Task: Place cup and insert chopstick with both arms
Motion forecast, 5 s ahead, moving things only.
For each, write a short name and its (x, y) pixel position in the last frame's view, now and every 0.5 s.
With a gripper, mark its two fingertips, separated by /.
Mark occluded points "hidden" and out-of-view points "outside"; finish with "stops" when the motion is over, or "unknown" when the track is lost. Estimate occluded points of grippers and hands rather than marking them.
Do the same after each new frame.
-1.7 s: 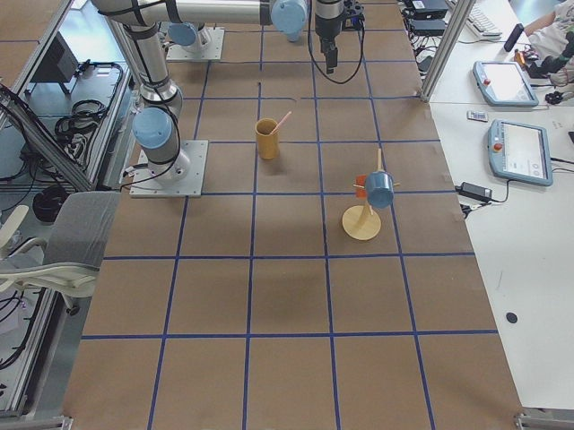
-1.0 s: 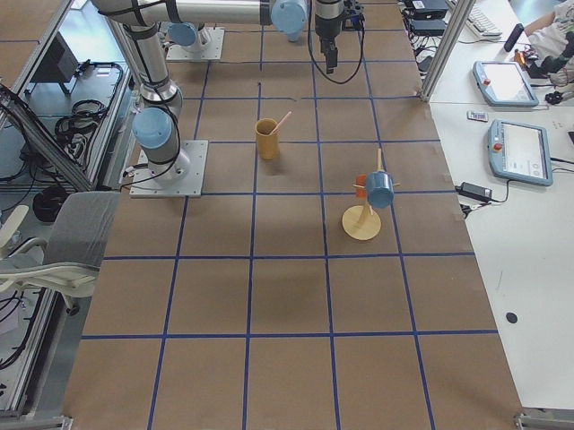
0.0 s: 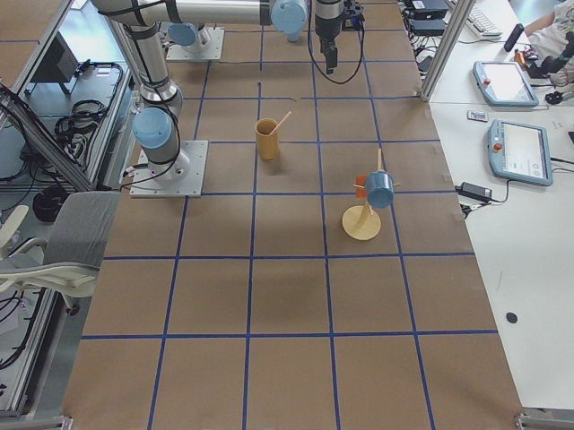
pink chopstick: (276, 128) (276, 128) (276, 128) (276, 128) (276, 128) (276, 129) (275, 130) (276, 129) (276, 128) (277, 123) (278, 107)
left gripper: (330, 73)/(330, 69) (329, 74)/(329, 70) (325, 75)/(325, 70) (318, 81)/(318, 77) (307, 103)/(308, 98) (297, 122)/(298, 116) (288, 127)/(290, 121) (289, 123)/(290, 118) (289, 118)/(290, 115) (292, 111)/(292, 108) (292, 92)/(293, 89)
right gripper: outside outside outside outside outside outside (294, 25)/(295, 21) (297, 24)/(298, 20) (300, 24)/(301, 19) (308, 26)/(309, 22) (321, 41)/(322, 36)

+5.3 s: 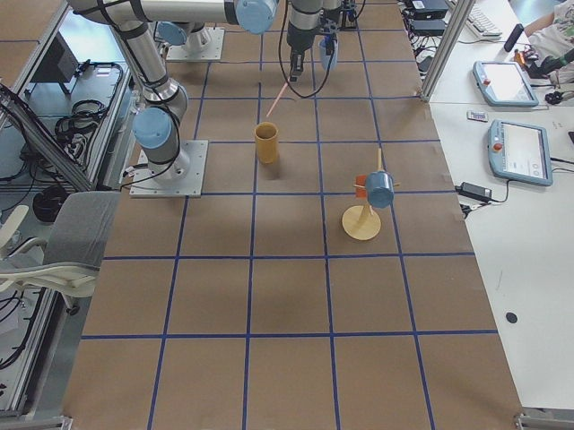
pink chopstick: (279, 98) (303, 83) (312, 76) (317, 70) (323, 64) (329, 62) (335, 60) (336, 66) (335, 75) (335, 80) (335, 82)
light blue cup: (328, 55) (337, 73) (338, 79) (338, 83) stops
left gripper: (292, 82)/(293, 79) (314, 65)/(314, 62) (320, 58)/(320, 55) (325, 52)/(325, 49) (329, 46)/(329, 43) (335, 44)/(334, 42) (340, 43)/(339, 41) (341, 49)/(340, 47) (340, 59)/(339, 56) (344, 56)/(343, 52) (338, 59)/(338, 55)
right gripper: (329, 49)/(329, 44) (336, 70)/(337, 64) (338, 60)/(338, 54) (338, 45)/(339, 39) (339, 30)/(339, 25) outside outside outside outside outside outside

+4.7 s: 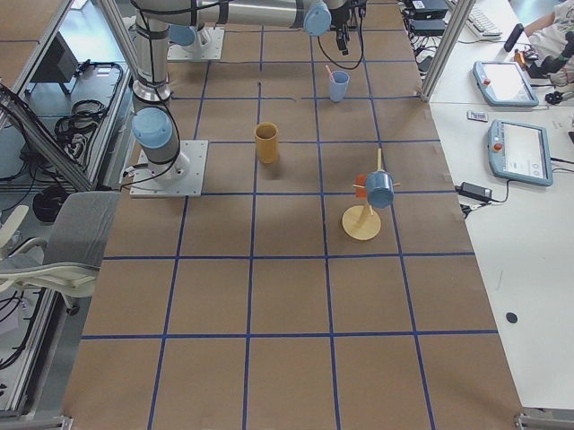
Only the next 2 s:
left gripper: (345, 55)/(344, 50) (333, 62)/(333, 58) (321, 70)/(321, 66) (312, 77)/(312, 72) (314, 74)/(314, 70)

